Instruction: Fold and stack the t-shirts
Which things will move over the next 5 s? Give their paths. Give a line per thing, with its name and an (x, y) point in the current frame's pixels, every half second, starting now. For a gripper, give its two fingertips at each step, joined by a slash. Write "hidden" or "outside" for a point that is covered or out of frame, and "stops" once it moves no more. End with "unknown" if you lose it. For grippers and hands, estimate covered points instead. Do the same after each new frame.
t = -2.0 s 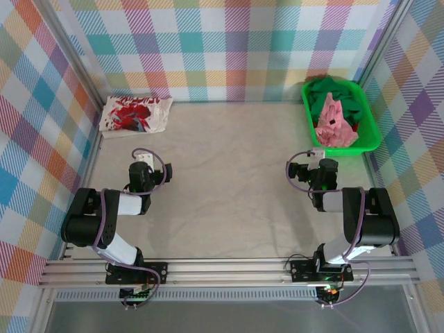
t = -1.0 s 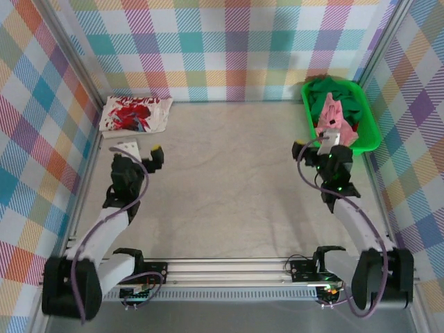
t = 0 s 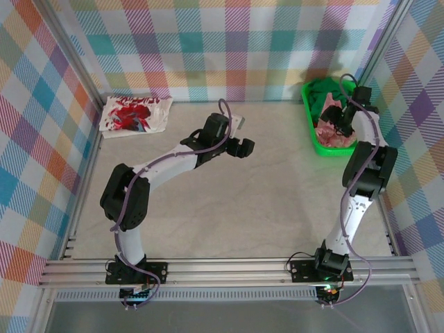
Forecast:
pink t-shirt: (334, 125) (333, 126) (327, 110) (255, 94) (212, 134) (206, 141) (205, 142) (204, 140) (187, 150) (185, 156) (183, 128)
robot's left gripper: (231, 135)/(251, 144) (223, 139)/(243, 148) (214, 117)/(234, 126) (180, 111)/(204, 118) (169, 146)/(193, 149) (208, 148)/(210, 148) (197, 122)/(201, 124) (191, 144)/(192, 145) (178, 121)/(178, 121) (179, 125)/(180, 125) (178, 83)/(178, 83)
robot's right gripper: (325, 119)/(338, 129) (326, 120)/(326, 121) (333, 83)/(333, 83) (250, 67)/(250, 67) (214, 124)/(226, 124) (241, 142)/(252, 144) (235, 139)/(244, 142) (236, 143)/(246, 145) (223, 151)/(232, 154) (206, 159)/(214, 162) (199, 162)/(199, 162)

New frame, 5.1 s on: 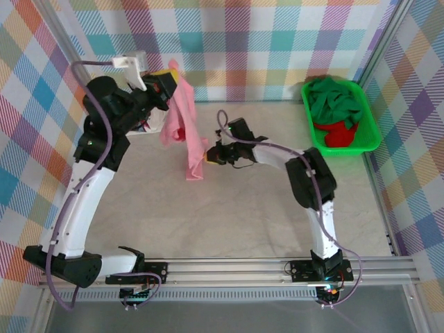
pink t-shirt: (183, 121) (177, 141) (192, 156) (198, 156) (190, 161) (191, 160) (192, 160) (195, 159) (203, 158) (213, 160) (221, 165)
robot's left gripper: (175, 72)/(175, 72) (161, 72)/(161, 72) (199, 82)/(199, 82) (198, 90)/(198, 90) (171, 90)/(171, 90) (159, 96)/(160, 96) (153, 99)/(153, 99) (122, 107)/(122, 107) (112, 97)/(112, 97) (155, 119)/(171, 119) (163, 158)/(177, 157)
robot's right gripper: (206, 159)/(206, 159) (241, 119)/(246, 119) (211, 179)/(221, 175) (199, 177)/(202, 176) (209, 181)/(217, 177) (213, 205)/(220, 201) (218, 199)/(218, 199) (258, 147)/(258, 147) (292, 135)/(292, 135) (271, 133)/(286, 136) (265, 159)/(281, 162)

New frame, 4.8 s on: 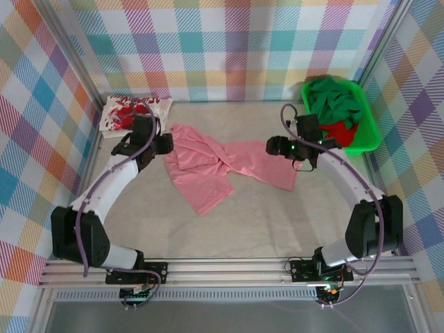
pink t-shirt: (221, 165) (221, 165) (219, 171) (204, 194) stops
robot's left gripper: (151, 142)/(167, 141) (192, 172)/(202, 172) (195, 190)/(204, 188) (170, 217)/(180, 213) (161, 190)/(171, 185) (156, 189)/(164, 185) (156, 193)/(164, 188) (160, 192)/(160, 192) (158, 181)/(159, 181) (159, 181)/(159, 181) (156, 176)/(156, 176)
robot's right gripper: (269, 147)/(285, 150) (266, 167)/(283, 171) (271, 170)/(286, 177) (271, 162)/(285, 168) (263, 163)/(278, 166) (263, 167)/(277, 170) (262, 166)/(277, 169) (265, 178)/(280, 183) (275, 190)/(288, 197) (276, 194)/(283, 199) (279, 191)/(279, 191)

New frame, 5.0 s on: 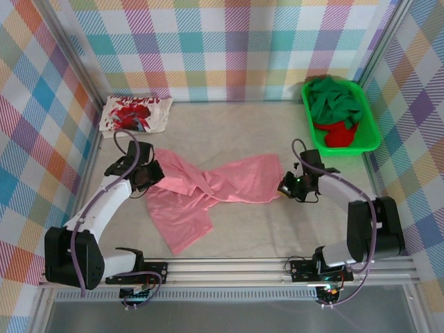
pink t-shirt: (203, 194) (200, 191) (205, 178) (206, 174) (207, 173) (207, 173) (207, 173) (209, 171) (211, 169) (212, 167) (214, 165)
robot's left gripper: (155, 176)/(156, 176) (148, 145)/(148, 145) (146, 120)/(146, 120) (154, 86)/(160, 83) (163, 139)/(175, 134) (168, 176)/(179, 172) (168, 178)/(179, 174) (166, 177)/(177, 173) (164, 174)/(175, 170) (163, 174)/(174, 170) (161, 170)/(172, 166)
robot's right gripper: (279, 190)/(279, 190) (288, 156)/(288, 156) (297, 137)/(297, 137) (292, 100)/(295, 109) (278, 147)/(286, 151) (275, 151)/(282, 155) (276, 152)/(276, 152) (277, 133)/(278, 134) (275, 128)/(276, 131) (278, 113)/(278, 113) (275, 83)/(279, 94)

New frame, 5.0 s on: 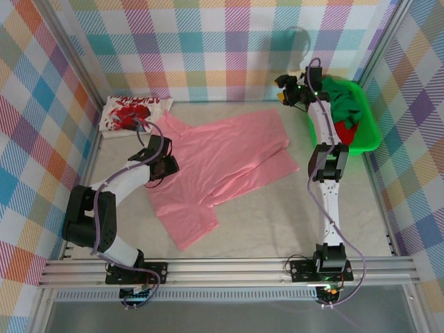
pink t-shirt: (214, 164) (214, 164) (214, 165) (217, 170) (221, 175) (222, 173) (224, 169) stops
robot's left gripper: (161, 170)/(172, 166) (155, 183)/(166, 177) (162, 165)/(172, 160) (155, 184)/(166, 180) (169, 138)/(180, 133) (178, 137)/(189, 133) (193, 124)/(203, 120) (164, 124)/(178, 118) (139, 221)/(155, 210) (156, 236)/(169, 228) (165, 233)/(170, 229)
robot's right gripper: (275, 83)/(279, 94) (272, 149)/(272, 149) (284, 166)/(284, 166) (296, 209)/(296, 209) (283, 147)/(283, 147) (276, 139)/(276, 139) (284, 123)/(284, 123) (283, 120)/(285, 120) (276, 177)/(282, 179) (270, 170)/(277, 171) (271, 168)/(278, 170)

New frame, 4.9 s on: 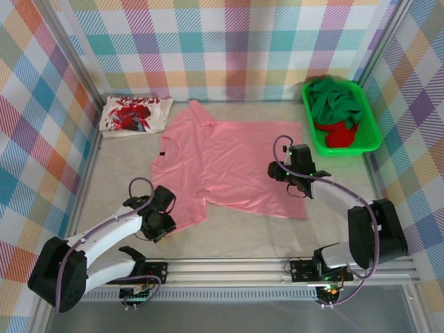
pink t-shirt: (225, 168) (225, 167) (225, 167) (225, 166) (225, 167) (225, 167) (226, 168) (226, 167) (226, 162) (227, 159) (227, 158)
robot's left gripper: (162, 236)/(170, 231) (168, 224)/(168, 224) (165, 216)/(165, 216) (162, 216)/(162, 216) (161, 217)/(161, 217) (161, 217)/(161, 217) (155, 219)/(155, 219) (159, 201)/(160, 201) (164, 173)/(164, 173) (166, 158)/(166, 158) (168, 151)/(168, 151)
robot's right gripper: (270, 168)/(278, 169) (277, 178)/(287, 181) (300, 219)/(310, 228) (296, 213)/(303, 222) (298, 211)/(304, 220) (302, 216)/(304, 218) (306, 216)/(306, 216) (308, 208)/(308, 208) (308, 197)/(308, 197) (308, 188)/(308, 188) (309, 183)/(309, 183)

